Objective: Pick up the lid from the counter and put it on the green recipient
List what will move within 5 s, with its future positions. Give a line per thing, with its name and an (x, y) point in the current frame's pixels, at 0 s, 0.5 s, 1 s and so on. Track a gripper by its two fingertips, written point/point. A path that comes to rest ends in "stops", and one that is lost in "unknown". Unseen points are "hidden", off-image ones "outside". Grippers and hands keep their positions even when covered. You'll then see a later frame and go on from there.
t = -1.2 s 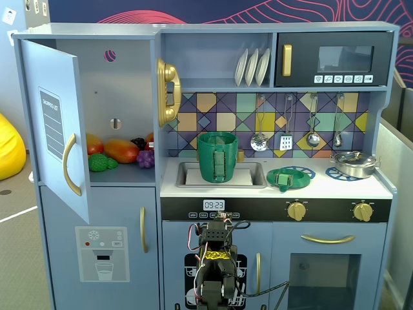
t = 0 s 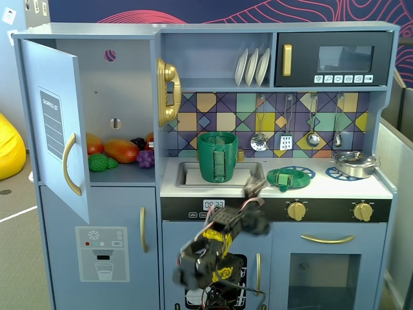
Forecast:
green round lid: (288, 179) (288, 179) (288, 179) (287, 178) (285, 172) (264, 132) (227, 121) (219, 127) (218, 133) (217, 136) (216, 138)
black robot gripper: (259, 223)/(265, 226) (277, 188)/(299, 193) (274, 176)/(299, 183) (274, 177)/(294, 182) (277, 171)/(289, 174) (258, 131)/(272, 134) (223, 122)/(236, 123) (215, 126)/(229, 126) (215, 130)/(229, 131) (214, 133)/(228, 133) (208, 131)/(232, 133)

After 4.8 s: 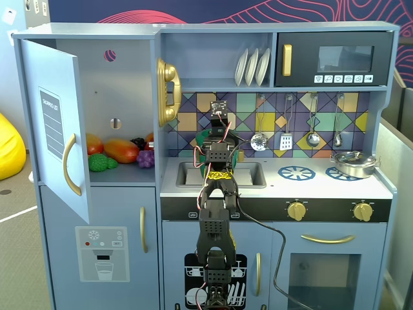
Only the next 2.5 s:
black robot gripper: (213, 135)/(228, 136) (201, 126)/(237, 129) (203, 144)/(227, 146) (212, 208)/(221, 209) (215, 226)/(221, 226) (217, 229)/(222, 229)

